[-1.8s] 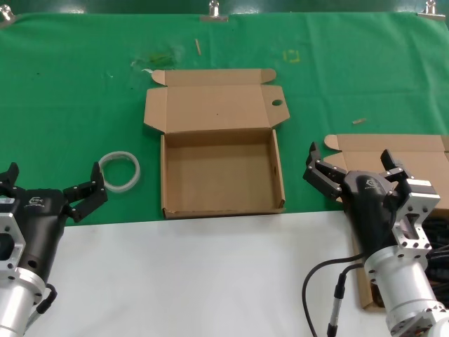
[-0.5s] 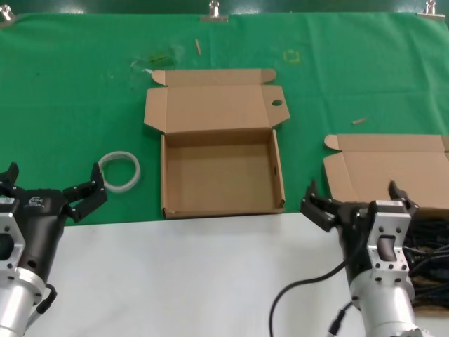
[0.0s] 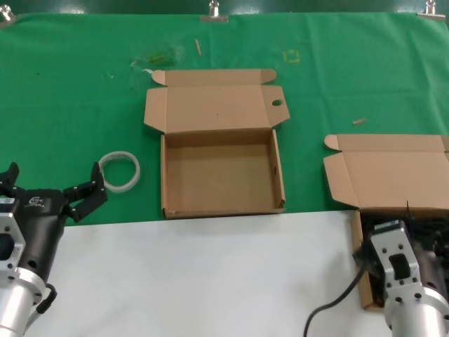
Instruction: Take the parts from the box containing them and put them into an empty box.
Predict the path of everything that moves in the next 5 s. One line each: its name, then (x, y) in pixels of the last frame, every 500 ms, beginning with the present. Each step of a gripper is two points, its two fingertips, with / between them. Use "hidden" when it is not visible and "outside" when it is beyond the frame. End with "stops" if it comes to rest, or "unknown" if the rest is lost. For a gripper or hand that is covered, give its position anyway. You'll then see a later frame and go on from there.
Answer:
bundled black power cable: (411, 234) (411, 234) (411, 234) (411, 234) (411, 234) (411, 234) (410, 232) (409, 229) (407, 225) (399, 210) (319, 151)
robot's right gripper: (368, 235)/(443, 216) (394, 295)/outside (408, 288)/outside (410, 279)/outside (408, 269)/outside (400, 262)/(441, 220) (389, 252)/(419, 220) (392, 240)/(407, 224) (394, 231)/(400, 225) (391, 215)/(396, 210) (311, 145)/(316, 140)

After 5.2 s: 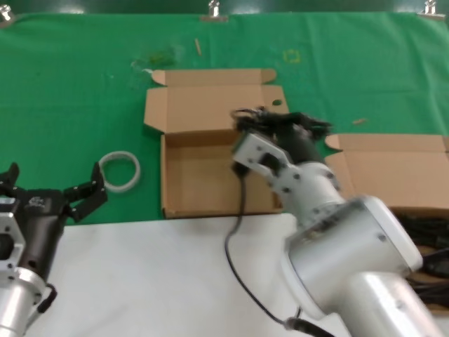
bundled black power cable: (281, 124) (226, 136) (216, 143) (214, 155) (206, 168) stops
robot's right gripper: (262, 123)/(266, 117) (204, 134)/(207, 128) (206, 142)/(209, 137) (213, 149)/(223, 133) (213, 151)/(239, 120) (224, 144)/(276, 109) (247, 136)/(314, 112) (278, 134)/(350, 122) (313, 141)/(384, 139) (326, 147)/(397, 148) (326, 147)/(397, 148)

